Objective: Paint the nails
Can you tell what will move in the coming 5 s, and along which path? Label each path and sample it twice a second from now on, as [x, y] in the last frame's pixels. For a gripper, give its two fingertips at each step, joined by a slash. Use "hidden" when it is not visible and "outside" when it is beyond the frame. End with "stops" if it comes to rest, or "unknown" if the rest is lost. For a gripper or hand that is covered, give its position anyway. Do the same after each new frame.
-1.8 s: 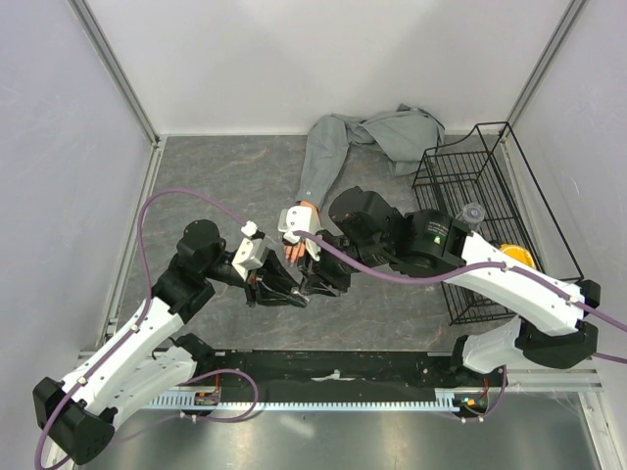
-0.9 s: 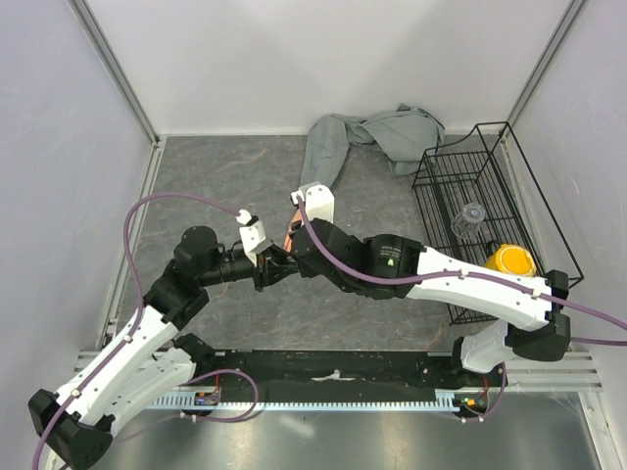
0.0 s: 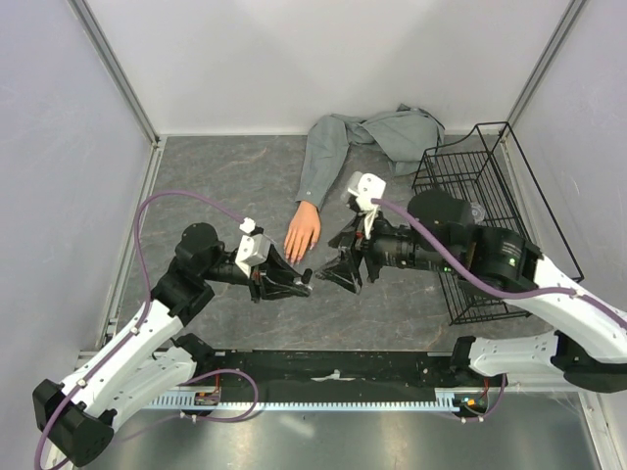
small nail polish bottle with black cap: [306, 282] [302, 291] [302, 285] [295, 270] [294, 262] [302, 274] hidden hidden hidden [303, 271] [303, 277]
robot's left gripper: [310, 287]/[309, 292] [308, 295]/[307, 300] [308, 294]/[307, 300] [300, 264]/[301, 268] [296, 257]/[298, 261] [310, 282]/[309, 287] [309, 289]/[308, 294] [294, 263]/[296, 267] [290, 256]/[292, 260] [312, 275]/[311, 280] [310, 287]/[309, 292]
robot's right gripper: [315, 271]/[328, 244] [298, 291]/[300, 272] [295, 280]/[296, 276] [288, 250]/[291, 248] [280, 265]/[309, 251] [305, 268]/[320, 243] [300, 277]/[300, 277] [287, 253]/[287, 253] [275, 256]/[305, 244] [308, 265]/[326, 244] [296, 284]/[302, 271]

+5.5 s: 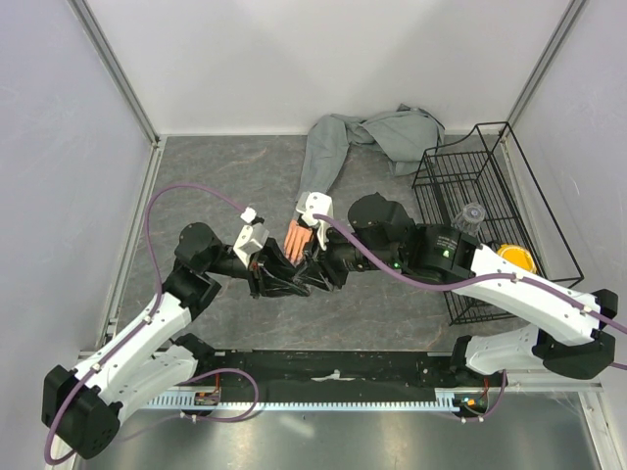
small nail polish bottle with black cap: [302, 282] [304, 274] hidden [300, 263] [300, 274] [301, 282] [298, 271] [291, 255] [300, 265] [303, 276] [301, 281]
robot's left gripper: [311, 287]/[309, 291] [310, 274]/[310, 278] [295, 261]/[297, 264] [306, 268]/[306, 272] [309, 285]/[308, 290] [309, 287]/[308, 291] [308, 270]/[308, 275] [297, 258]/[298, 262] [310, 270]/[310, 274] [311, 286]/[310, 290] [311, 283]/[310, 288]
robot's right gripper: [296, 277]/[299, 267] [300, 260]/[300, 260] [291, 249]/[294, 249] [308, 256]/[337, 236] [297, 290]/[305, 268] [295, 280]/[299, 267] [298, 260]/[298, 260] [287, 258]/[303, 251] [317, 259]/[335, 241] [300, 279]/[310, 259] [298, 269]/[298, 269]

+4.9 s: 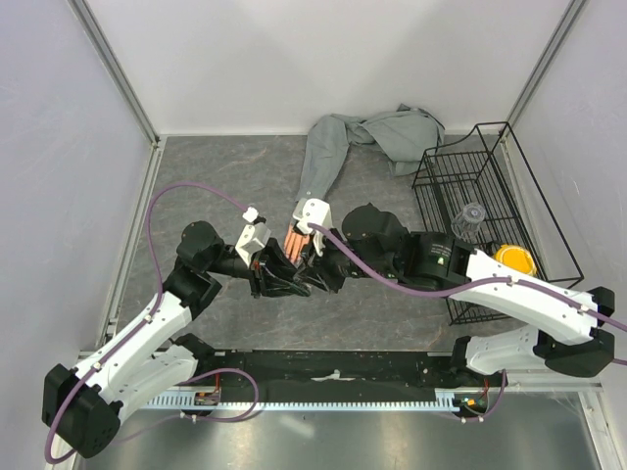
small nail polish bottle with black cap: [301, 281] hidden [286, 247] [305, 268] [305, 281] hidden hidden [304, 264] [301, 277] [299, 264] [294, 252]
robot's left gripper: [311, 287]/[310, 291] [299, 259]/[300, 263] [291, 248]/[293, 251] [311, 275]/[311, 279] [312, 288]/[311, 293] [312, 277]/[311, 281] [297, 258]/[299, 262] [310, 271]/[309, 275] [309, 283]/[308, 287] [300, 262]/[301, 266] [300, 256]/[301, 260]
robot's right gripper: [297, 273]/[299, 269] [292, 250]/[292, 250] [290, 251]/[323, 235] [308, 260]/[329, 235] [302, 273]/[310, 257] [303, 263]/[303, 263] [293, 245]/[295, 245] [316, 246]/[340, 226] [298, 273]/[301, 266] [294, 253]/[294, 253] [306, 244]/[335, 228]

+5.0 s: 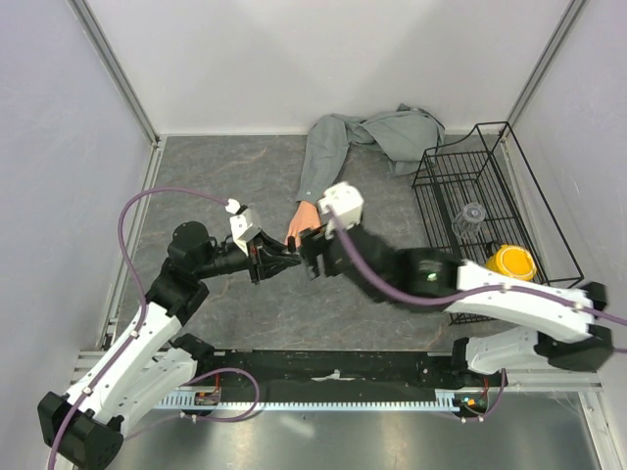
small nail polish bottle with black cap: [293, 250] [301, 271] [300, 276] [303, 275] hidden [304, 267] [301, 269] [299, 263] [295, 255] [299, 268] [304, 271]
robot's left gripper: [299, 255]/[300, 258] [309, 280]/[308, 284] [309, 282]/[308, 286] [309, 269]/[309, 273] [297, 257]/[299, 260] [309, 268]/[309, 272] [310, 276]/[309, 280] [299, 263]/[300, 267] [300, 258]/[302, 262] [309, 274]/[308, 279] [309, 279]/[308, 283]
robot's right gripper: [302, 246]/[331, 231] [296, 277]/[303, 262] [294, 272]/[300, 257] [298, 255]/[298, 255] [287, 246]/[299, 242] [312, 236]/[338, 217] [296, 262]/[299, 257] [290, 252]/[290, 252] [298, 254]/[323, 240] [294, 274]/[306, 257] [295, 267]/[299, 261]

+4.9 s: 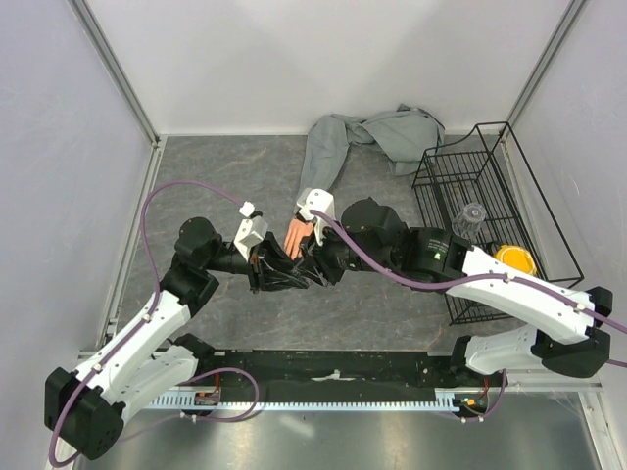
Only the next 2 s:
small nail polish bottle with black cap: [300, 274] [326, 256] hidden hidden hidden
robot's left gripper: [309, 279]/[308, 283] [304, 253]/[306, 287] [276, 225]/[294, 255] stops
robot's right gripper: [295, 269]/[301, 260] [328, 247]/[328, 247] [392, 228]/[392, 228] [383, 233]/[383, 233] [366, 224]/[395, 225]

